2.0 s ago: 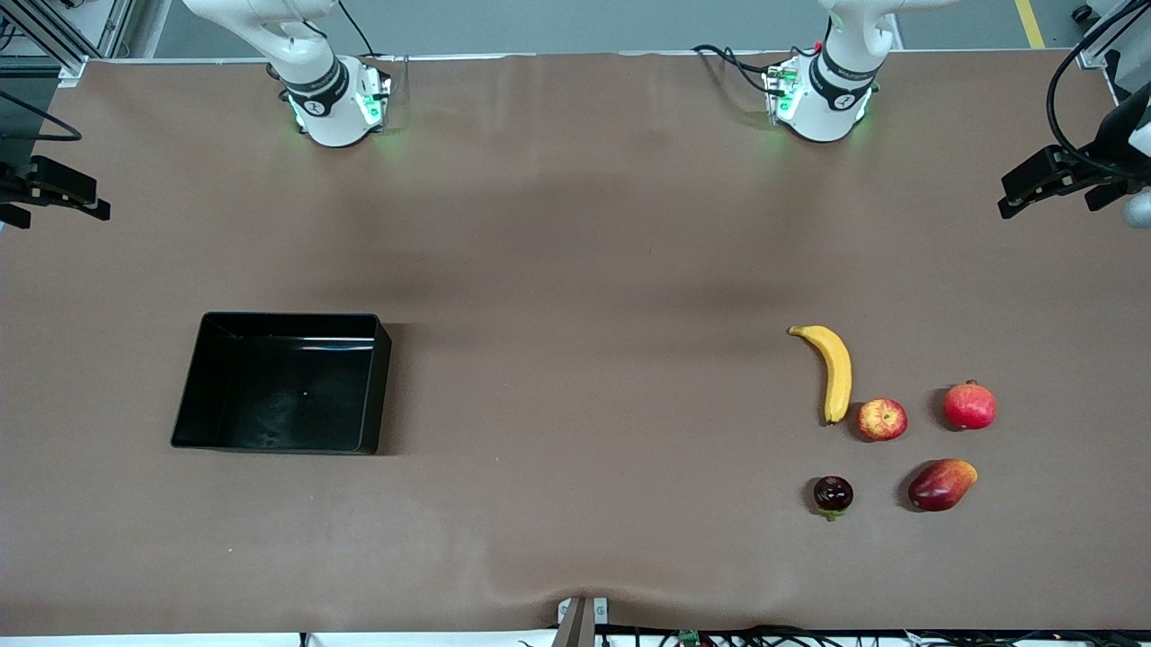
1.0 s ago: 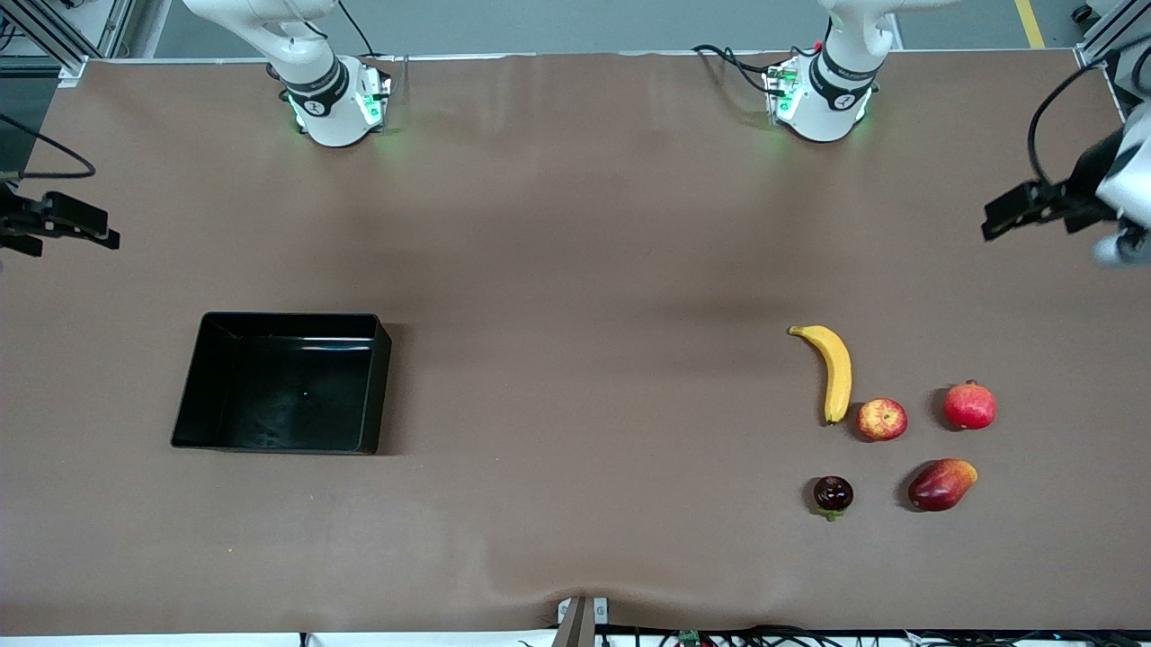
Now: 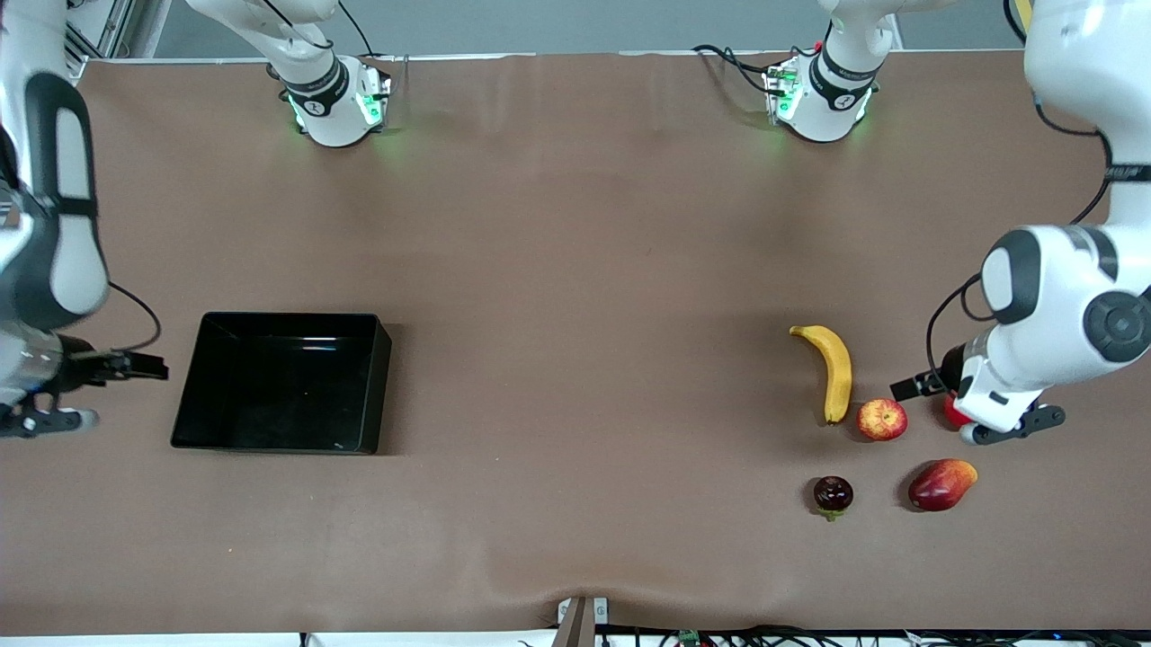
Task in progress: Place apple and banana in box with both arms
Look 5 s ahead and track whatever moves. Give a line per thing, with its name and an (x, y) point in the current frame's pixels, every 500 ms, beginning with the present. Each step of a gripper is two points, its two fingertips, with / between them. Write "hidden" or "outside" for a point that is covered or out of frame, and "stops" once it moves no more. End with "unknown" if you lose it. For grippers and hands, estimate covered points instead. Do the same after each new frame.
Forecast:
black box: (282, 383) (282, 383) (282, 383) (282, 383) (287, 373) (363, 368) (449, 364) (534, 356) (608, 342) (630, 336) (635, 332)
red-yellow apple: (881, 421) (881, 421) (881, 421) (881, 421) (889, 416) (864, 399) (835, 381) (797, 363) (743, 347) (708, 338) (691, 335)
robot's left gripper: (897, 394)/(948, 380) (879, 417)/(924, 402) (871, 426)/(916, 412) (863, 429)/(902, 416) (870, 426)/(905, 415) (873, 399)/(913, 389) (832, 387)/(871, 372) (778, 375)/(814, 356) (727, 362)/(763, 341) (687, 355)/(721, 332) (671, 349)/(703, 327)
robot's right gripper: (105, 380)/(163, 374) (145, 401)/(197, 395) (169, 398)/(213, 392) (199, 396)/(207, 395) (206, 400)/(208, 400) (249, 411)/(251, 411) (344, 395)/(346, 395) (443, 364)/(445, 364) (520, 345)/(522, 345) (543, 340)/(545, 340) (541, 343)/(552, 343)

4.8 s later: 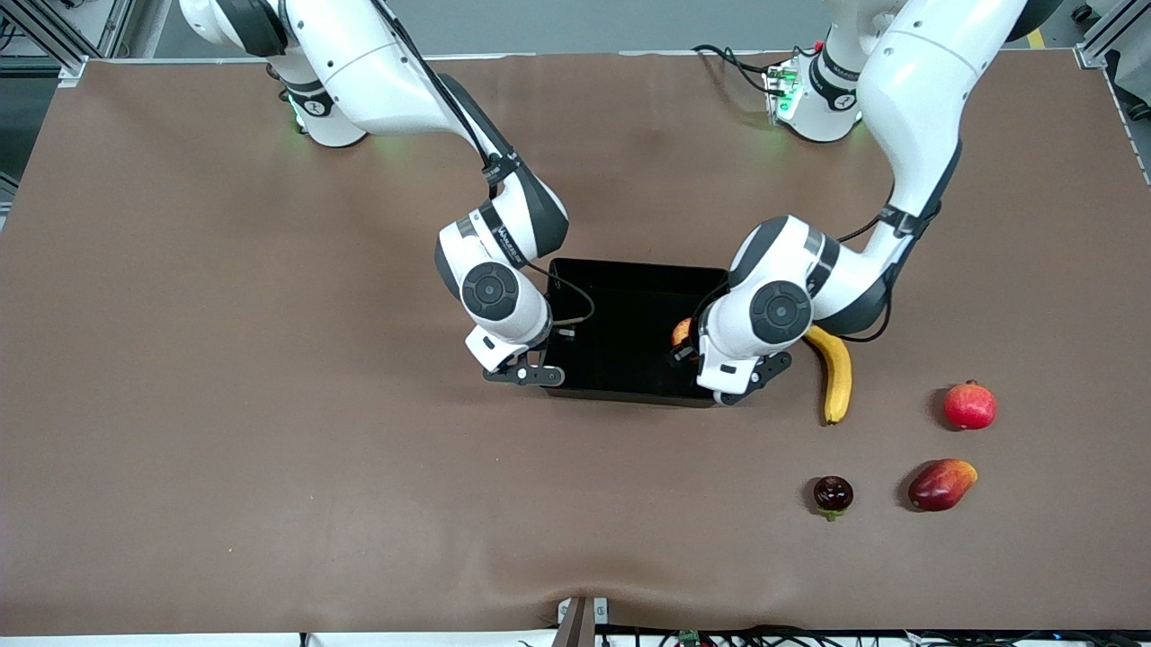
yellow banana: (831, 368) (831, 368) (831, 368) (831, 368) (831, 368) (831, 368) (831, 370) (814, 364) (776, 350) (707, 339) (629, 332)
robot's left gripper: (676, 352)/(709, 330) (668, 343)/(699, 321) (662, 344)/(693, 322) (682, 373)/(721, 343) (803, 374)/(850, 348) (843, 369)/(889, 352) (820, 366)/(855, 354) (824, 366)/(843, 360) (788, 346)/(811, 342) (689, 320)/(712, 315) (627, 324)/(647, 317)
robot's right gripper: (546, 340)/(551, 340) (522, 358)/(556, 360) (461, 357)/(514, 365) (305, 308)/(362, 322) (173, 287)/(235, 294) (95, 267)/(163, 267) (76, 258)/(145, 257) (72, 258)/(141, 256) (78, 247)/(147, 246) (67, 220)/(138, 218) (55, 217)/(125, 216)

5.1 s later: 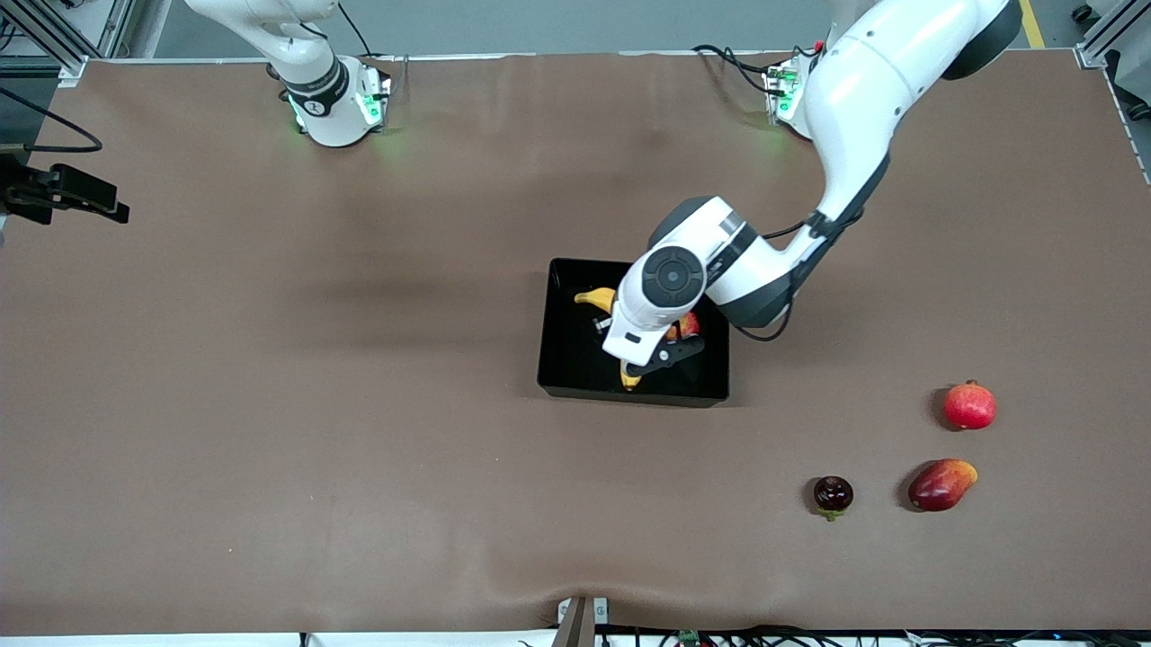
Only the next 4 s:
robot's left gripper: (617, 324)/(637, 317) (600, 320)/(619, 312) (600, 333)/(619, 325) (620, 367)/(667, 350) (793, 371)/(854, 356) (915, 318)/(987, 300) (954, 249)/(1029, 235) (952, 193)/(1030, 184) (971, 191)/(1048, 184)

